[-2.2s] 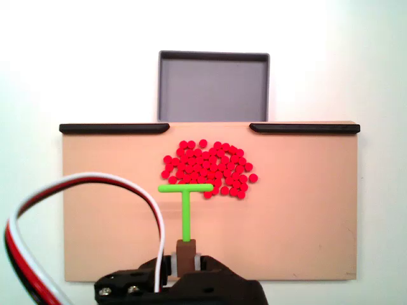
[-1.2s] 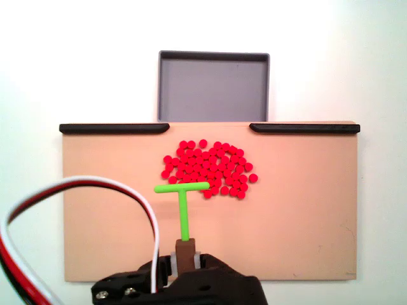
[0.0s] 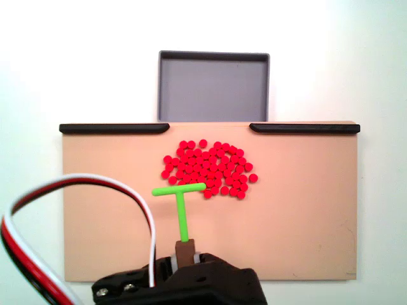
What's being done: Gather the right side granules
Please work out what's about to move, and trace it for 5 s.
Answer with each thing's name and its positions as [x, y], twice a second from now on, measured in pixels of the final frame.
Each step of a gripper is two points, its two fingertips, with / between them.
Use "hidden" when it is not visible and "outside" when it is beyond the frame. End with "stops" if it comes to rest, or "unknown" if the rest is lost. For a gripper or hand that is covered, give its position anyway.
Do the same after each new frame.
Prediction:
green T-shaped pusher with brown handle: [182, 226] [214, 233] [247, 235] [285, 229] [311, 221] [311, 211] [301, 204] [296, 199] [292, 194] [289, 191] [284, 190]
black robot gripper: [174, 259]/[197, 256] [221, 267]/[240, 255] [266, 266]/[280, 249] [307, 254]/[317, 235] [334, 242]/[342, 222] [334, 233]/[342, 213] [324, 225]/[330, 205] [318, 218]/[324, 197] [314, 213]/[321, 193] [311, 209]/[317, 189] [307, 207]/[312, 187]

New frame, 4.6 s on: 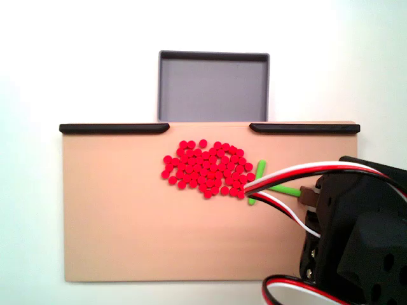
green T-shaped pusher with brown handle: [288, 191] [283, 189] [278, 188] [273, 187] [276, 190] [282, 195] [279, 191] [230, 210] [199, 227] [190, 230] [187, 230]
black robot gripper: [310, 208]/[316, 189] [307, 207]/[312, 187] [301, 206]/[306, 185] [296, 204]/[301, 184] [299, 207]/[304, 187] [306, 213]/[312, 193] [301, 218]/[313, 197] [233, 242]/[254, 232] [188, 255]/[212, 254] [176, 257]/[200, 259] [173, 258]/[197, 259]

